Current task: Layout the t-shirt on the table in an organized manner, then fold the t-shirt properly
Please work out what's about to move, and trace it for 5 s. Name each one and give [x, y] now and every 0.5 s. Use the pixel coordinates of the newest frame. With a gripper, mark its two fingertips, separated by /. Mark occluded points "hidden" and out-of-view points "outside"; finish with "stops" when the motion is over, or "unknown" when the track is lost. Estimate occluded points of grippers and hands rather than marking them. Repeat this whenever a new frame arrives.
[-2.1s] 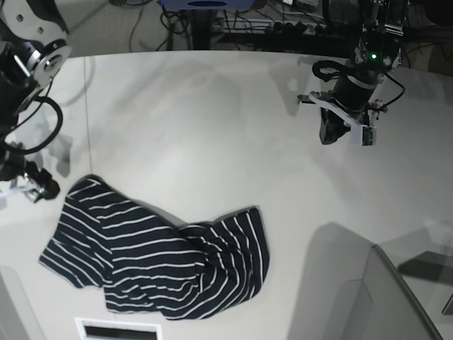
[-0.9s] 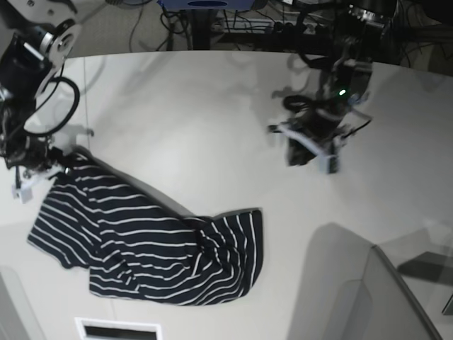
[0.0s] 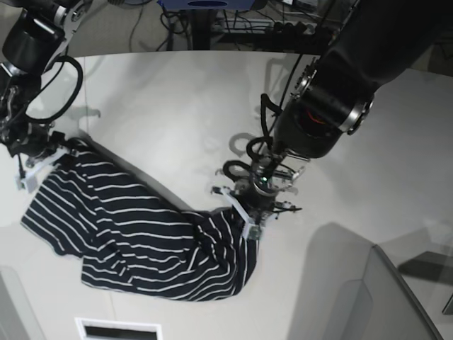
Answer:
navy striped t-shirt: [140, 232] [188, 208] [197, 190] [204, 185] [204, 193] [198, 193] [198, 192] [194, 189] [176, 175] [157, 160] [152, 157]
robot's left gripper: [246, 221]/[240, 220] [329, 204]/[323, 203] [357, 179]/[351, 178] [332, 209]/[326, 208] [323, 182]/[316, 182] [326, 179]/[320, 179] [327, 183]/[320, 182] [329, 178]/[323, 177] [329, 178]/[322, 178] [328, 178]/[322, 178] [266, 180]/[259, 179]
robot's right gripper: [72, 165]/[71, 165] [47, 186]/[46, 186] [41, 186]/[40, 186] [79, 220]/[77, 220] [105, 240]/[83, 250] [115, 152]/[86, 151] [133, 158]/[110, 156] [141, 161]/[120, 159] [149, 155]/[145, 155] [106, 127]/[104, 127] [112, 124]/[110, 124]

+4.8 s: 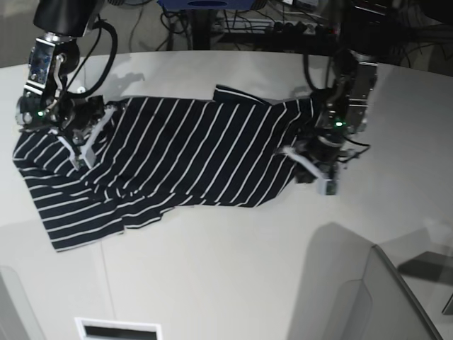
navy striped t-shirt: [154, 158] [149, 156] [151, 156] [156, 155] [178, 165] [191, 170] [199, 173] [205, 174] stops
robot's left gripper: [310, 179]/[303, 178] [244, 178]/[242, 177] [256, 178]/[256, 178] [264, 177]/[263, 177] [308, 181]/[307, 181] [307, 220]/[307, 220] [271, 190]/[270, 190] [216, 141]/[215, 141] [255, 124]/[255, 124] [266, 113]/[244, 106] [269, 93]/[240, 84]
robot's right gripper: [113, 126]/[111, 126] [107, 116]/[90, 117] [106, 110]/[87, 111] [96, 103]/[94, 103] [77, 119]/[75, 120] [80, 180]/[78, 180] [84, 203]/[82, 204] [85, 202]/[83, 202] [85, 200]/[83, 201] [85, 195]/[84, 196] [85, 195]/[84, 196]

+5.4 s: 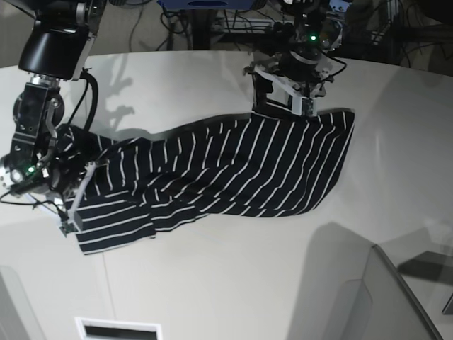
navy striped t-shirt: [209, 174] [206, 177] [204, 180] [223, 159] [232, 154] [234, 156] [234, 156] [234, 156] [234, 156] [228, 155] [220, 153]
robot's left gripper: [286, 102]/[257, 100] [262, 104]/[262, 104] [344, 132]/[342, 132] [424, 144]/[423, 144] [412, 164]/[411, 164] [411, 156]/[410, 157] [409, 149]/[408, 149] stops
robot's right gripper: [86, 192]/[84, 192] [86, 192]/[84, 193] [85, 181]/[83, 182] [75, 161]/[73, 161] [85, 192]/[83, 193] [114, 219]/[106, 222] [138, 143]/[105, 157] [145, 162]/[113, 171] [143, 167]/[113, 168] [135, 165]/[129, 165] [85, 157]/[84, 157]

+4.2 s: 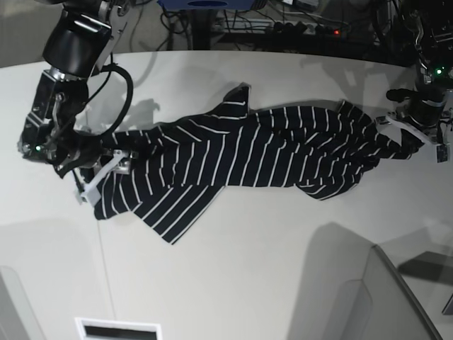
navy striped t-shirt: [234, 156] [225, 154] [216, 152] [211, 161] [212, 161] [212, 161] [212, 161] [212, 161] [211, 161] [205, 174] [200, 193]
robot's left gripper: [407, 148]/[406, 148] [407, 148]/[406, 148] [409, 152]/[408, 152] [414, 183]/[413, 183] [393, 157]/[392, 157] [393, 146]/[392, 146] [398, 148]/[397, 148] [398, 147]/[397, 147] [404, 158]/[403, 158] [393, 209]/[391, 209] [411, 236]/[410, 236]
robot's right gripper: [145, 166]/[117, 163] [124, 160]/[123, 160] [73, 156]/[72, 156] [71, 209]/[70, 210] [123, 227]/[122, 227] [133, 221]/[107, 224] [163, 115]/[134, 126] [187, 100]/[161, 109] [121, 138]/[120, 138] [82, 219]/[80, 220] [63, 260]/[61, 261]

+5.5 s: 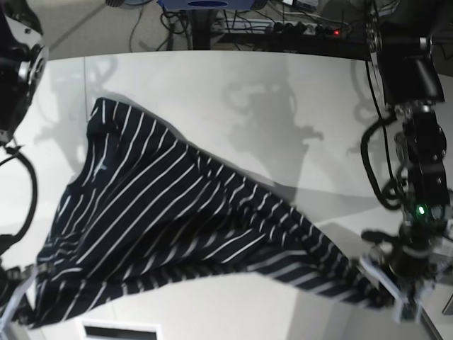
navy striped t-shirt: [173, 225] [168, 225] [176, 186] [188, 172] [188, 172] [189, 171] [192, 171] [227, 152] [240, 129] stops
robot's left gripper: [390, 297]/[388, 297] [391, 276]/[389, 276] [398, 160]/[397, 160] [380, 120]/[378, 120] [392, 120]/[388, 120] [397, 176]/[365, 173] [269, 186]/[269, 186] [339, 136]/[339, 136] [335, 161]/[335, 161] [328, 199]/[327, 199] [387, 116]/[386, 116]
robot's right gripper: [40, 323]/[39, 323] outside outside [15, 119]/[14, 119] [17, 112]/[15, 112] [18, 112]/[17, 112] [28, 118]/[26, 118] [37, 107]/[35, 107] [52, 97]/[51, 98] [46, 96]/[17, 103] [182, 174]/[158, 198]

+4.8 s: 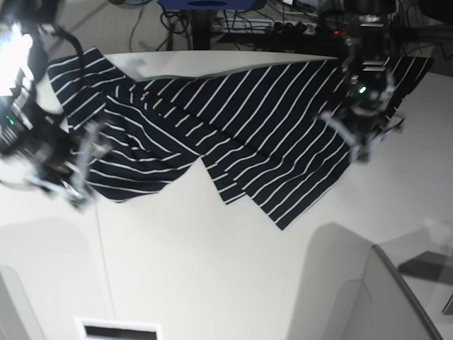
navy striped t-shirt: [239, 127] [239, 127] [239, 127] [239, 127] [239, 127] [239, 128] [233, 148] [225, 167] [216, 170] [208, 163] [203, 155]
robot's left gripper: [352, 148]/[351, 148] [392, 95]/[391, 95] [382, 103]/[381, 103] [370, 104]/[369, 104] [370, 104]/[369, 104] [334, 116]/[333, 116] [300, 149]/[300, 148] [271, 198]/[271, 198] [338, 219]/[337, 219] [395, 208]/[395, 208] [389, 181]/[389, 181]
robot's right gripper: [121, 160]/[93, 180] [253, 159]/[234, 183] [253, 167]/[237, 181] [238, 166]/[222, 178] [239, 157]/[224, 168] [229, 163]/[229, 163] [228, 196]/[228, 197] [234, 222]/[234, 223] [235, 211]/[234, 212] [232, 128]/[232, 129] [216, 80]/[201, 100]

